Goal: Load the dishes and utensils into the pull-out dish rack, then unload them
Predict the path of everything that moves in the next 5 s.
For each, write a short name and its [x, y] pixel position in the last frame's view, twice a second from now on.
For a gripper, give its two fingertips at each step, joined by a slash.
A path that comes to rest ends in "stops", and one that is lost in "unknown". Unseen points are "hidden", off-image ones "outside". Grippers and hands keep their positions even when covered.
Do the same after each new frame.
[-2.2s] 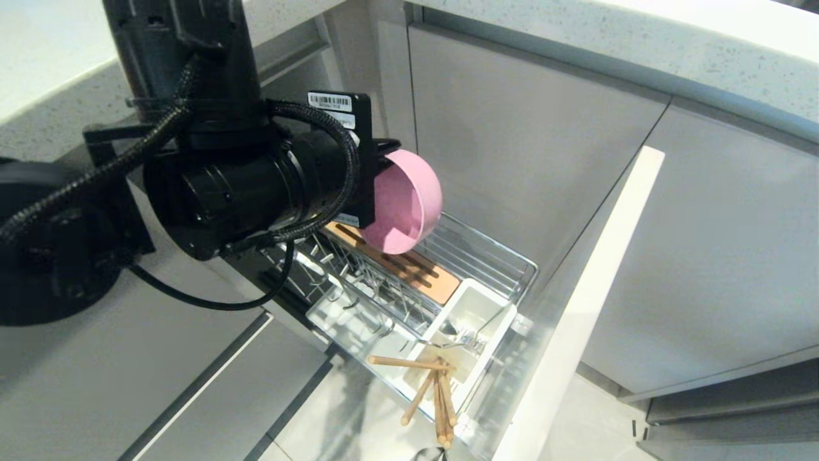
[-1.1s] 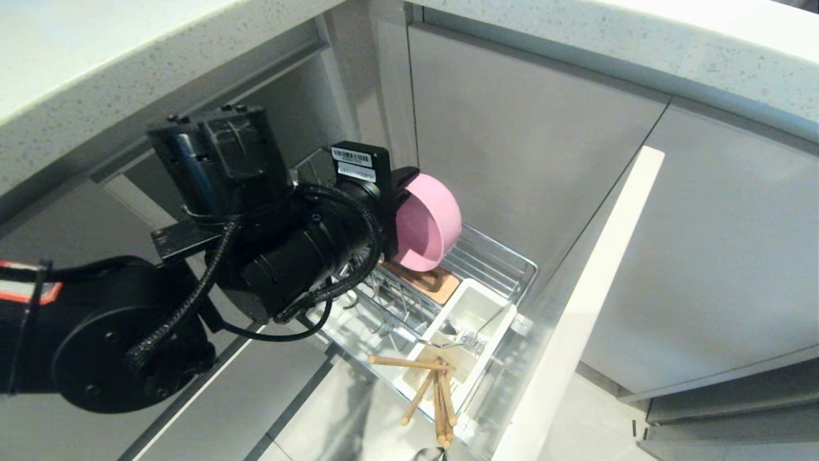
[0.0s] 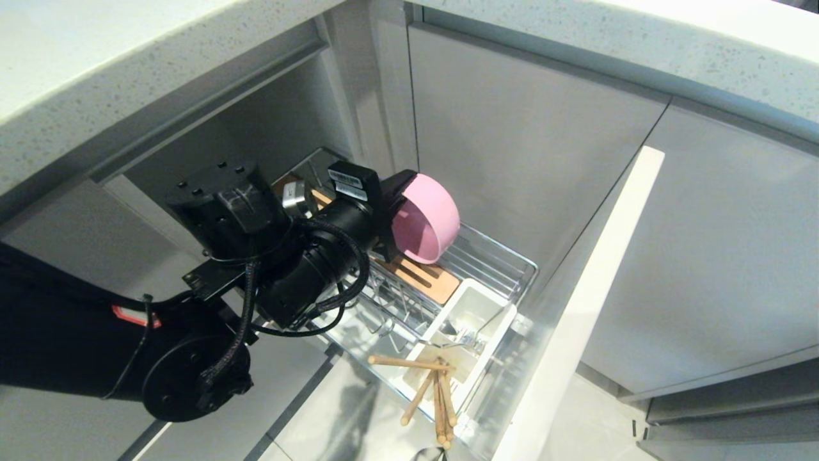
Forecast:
robot's left gripper: [420, 183]/[420, 181] [419, 172]/[419, 170] [419, 180]/[419, 178] [422, 188]/[422, 187] [425, 194]/[425, 193] [420, 181]/[420, 180] [421, 174]/[421, 173] [424, 181]/[423, 180] [425, 189]/[425, 188] [428, 196]/[428, 195] [429, 201]/[429, 200]

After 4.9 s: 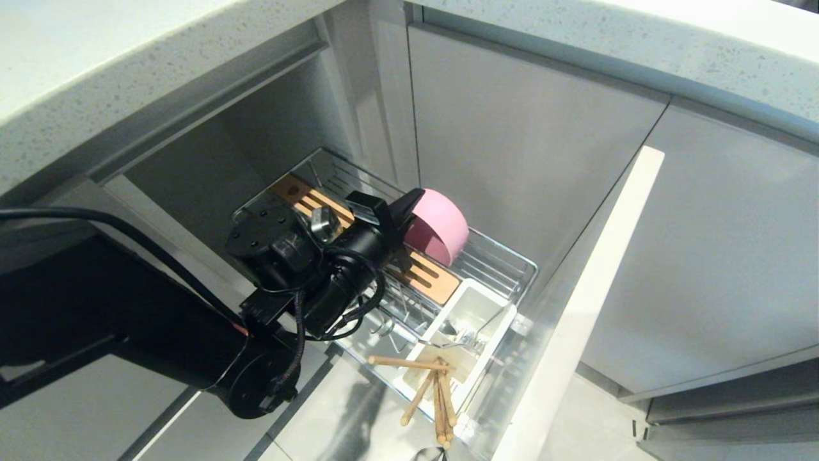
robot's left gripper: [429, 200]/[428, 199] [432, 216]/[425, 184] [428, 233]/[422, 175] [401, 220]/[403, 165] [385, 164]/[386, 163] outside outside outside outside outside outside

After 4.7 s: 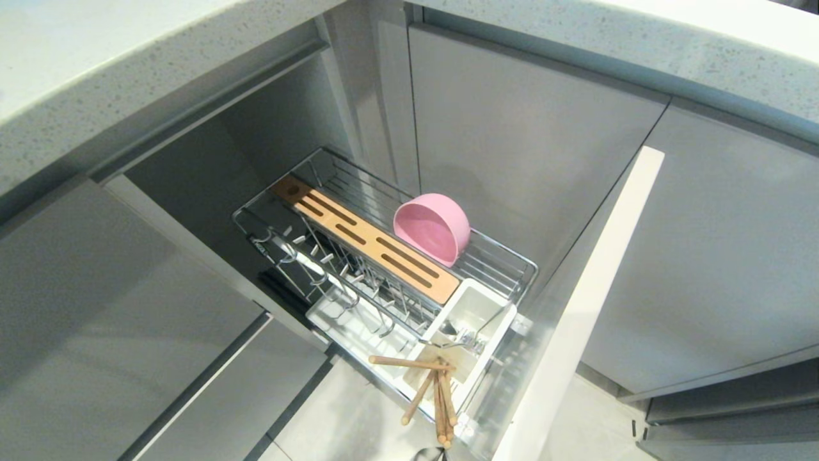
pink plate: hidden hidden hidden hidden hidden hidden hidden hidden hidden [74, 21] [124, 79]

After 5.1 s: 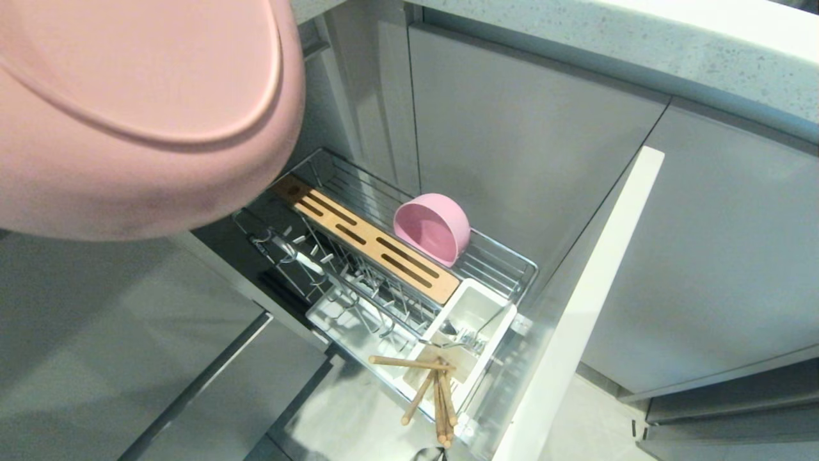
pink plate: [131, 87] [247, 127] [347, 171] [367, 202] [370, 214] [369, 220] [360, 218] [339, 206] [348, 216] [351, 232] [351, 245]
robot's left gripper: outside outside [341, 57]/[342, 53] [358, 108]/[360, 105] [348, 113]/[350, 109] [341, 135]/[342, 132] [326, 135]/[326, 131] [294, 122]/[294, 119] [300, 136]/[300, 133] [306, 156]/[306, 153] [306, 174]/[306, 172]

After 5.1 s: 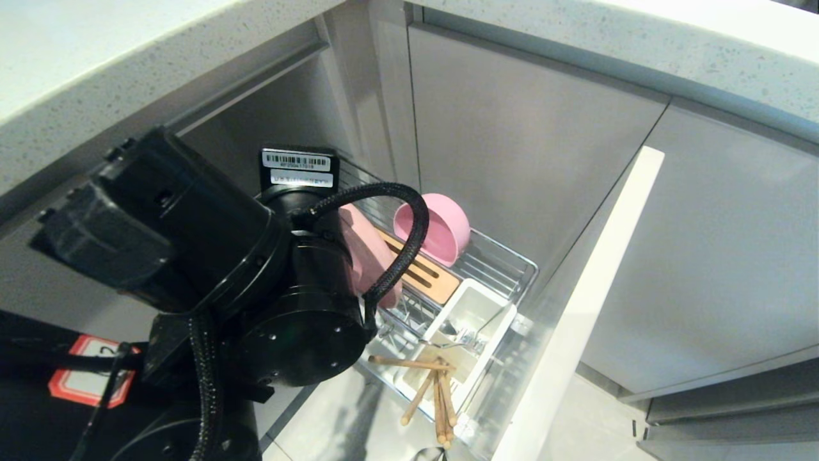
robot's left gripper: [306, 176]/[306, 174] [312, 189]/[312, 187] [313, 197]/[313, 195] [318, 231]/[325, 195] [307, 245]/[322, 178] [290, 228]/[304, 171] [280, 186]/[281, 184] [229, 143]/[230, 141] [157, 102]/[159, 101] outside outside

